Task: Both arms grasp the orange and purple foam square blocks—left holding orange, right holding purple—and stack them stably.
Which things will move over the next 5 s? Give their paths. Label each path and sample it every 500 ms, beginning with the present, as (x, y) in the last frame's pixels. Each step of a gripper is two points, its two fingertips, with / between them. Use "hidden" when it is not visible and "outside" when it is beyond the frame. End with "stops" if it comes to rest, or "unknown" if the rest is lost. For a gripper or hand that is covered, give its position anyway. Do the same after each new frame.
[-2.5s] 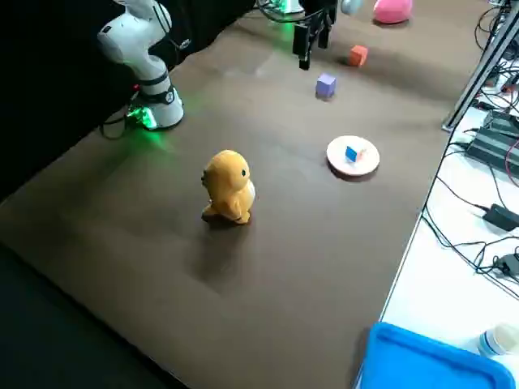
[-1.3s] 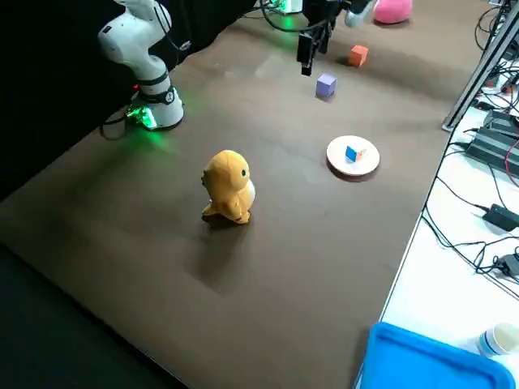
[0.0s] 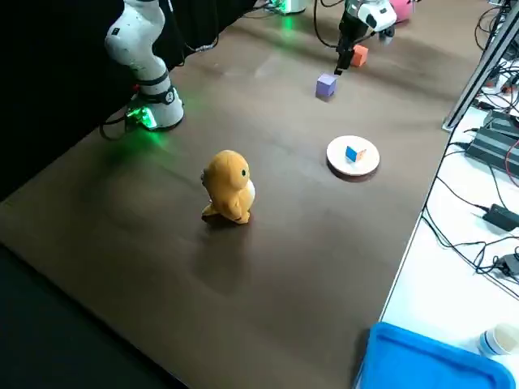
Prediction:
purple foam cube: (326, 85) (326, 85) (326, 85) (326, 85) (326, 85) (326, 85) (326, 85) (329, 80) (332, 74) (339, 64) (348, 49)
orange foam cube: (358, 56) (358, 56) (358, 56) (358, 56) (358, 56) (358, 56) (358, 56) (357, 56) (357, 57) (354, 61) (347, 70)
left gripper: (337, 74)/(345, 64) (345, 69)/(338, 58) (353, 65)/(332, 51) (347, 70)/(324, 59) (338, 78)/(316, 69) (336, 83)/(315, 74) (335, 87)/(315, 79) (337, 83)/(319, 76) (340, 77)/(325, 70) (346, 66)/(332, 60) (355, 51)/(341, 45)
right gripper: outside outside (384, 47)/(367, 38) (379, 49)/(363, 41) (374, 52)/(358, 43) (371, 56)/(355, 47) (369, 60)/(352, 52) (367, 61)/(351, 53) (365, 61)/(350, 53) (361, 64)/(347, 57) (354, 73)/(340, 66)

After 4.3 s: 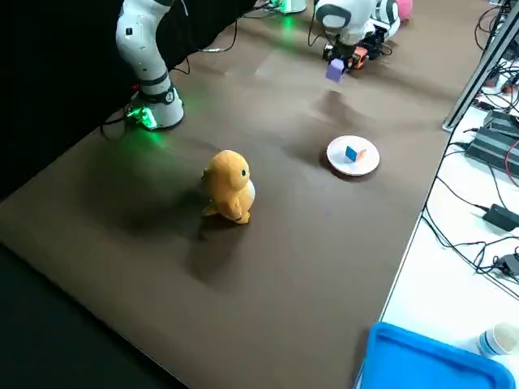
purple foam cube: (335, 70) (346, 52) (347, 51) (347, 54) (346, 57) (345, 61) stops
orange foam cube: (357, 58) (349, 68) (346, 71) (345, 74) stops
left gripper: (342, 72)/(328, 66) (353, 55)/(339, 48) (355, 53)/(341, 47) (354, 56)/(340, 50) (354, 59)/(339, 53) (353, 62)/(338, 57) stops
right gripper: (363, 61)/(349, 53) (356, 71)/(342, 64) (353, 75)/(339, 67) (352, 77)/(338, 70) stops

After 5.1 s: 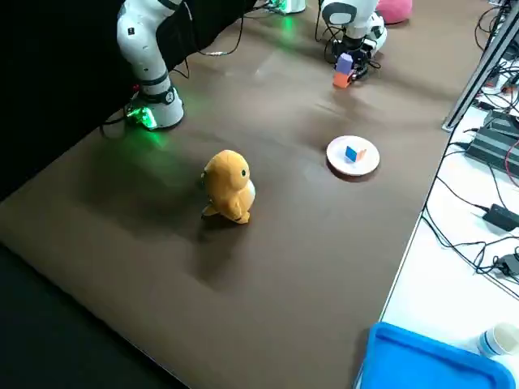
left gripper: (352, 66)/(337, 60) (352, 66)/(337, 60) (353, 66)/(337, 60) (354, 66)/(337, 60) (355, 66)/(336, 60) (356, 66)/(336, 59) (357, 64)/(336, 57) (359, 63)/(338, 55) (361, 62)/(340, 53) (365, 60)/(345, 48) (370, 59)/(351, 42)
right gripper: (350, 80)/(337, 73) (352, 82)/(336, 72) (354, 83)/(335, 71) (357, 84)/(337, 71) (360, 84)/(339, 71) (362, 84)/(341, 71) (364, 82)/(344, 69) (367, 78)/(347, 66) (370, 74)/(351, 62) outside outside

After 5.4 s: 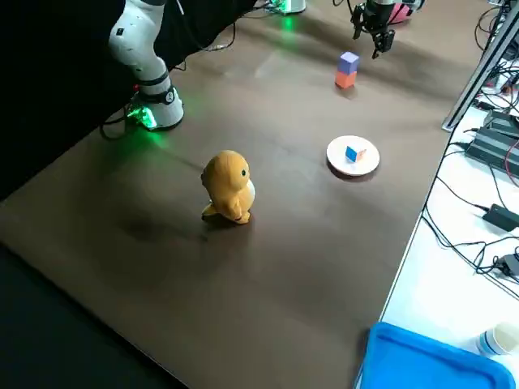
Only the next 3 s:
left gripper: (374, 58)/(355, 38) (356, 60)/(344, 38) (334, 60)/(334, 38) (311, 60)/(324, 38) (297, 60)/(317, 39) (295, 62)/(313, 42) (294, 62)/(311, 44)

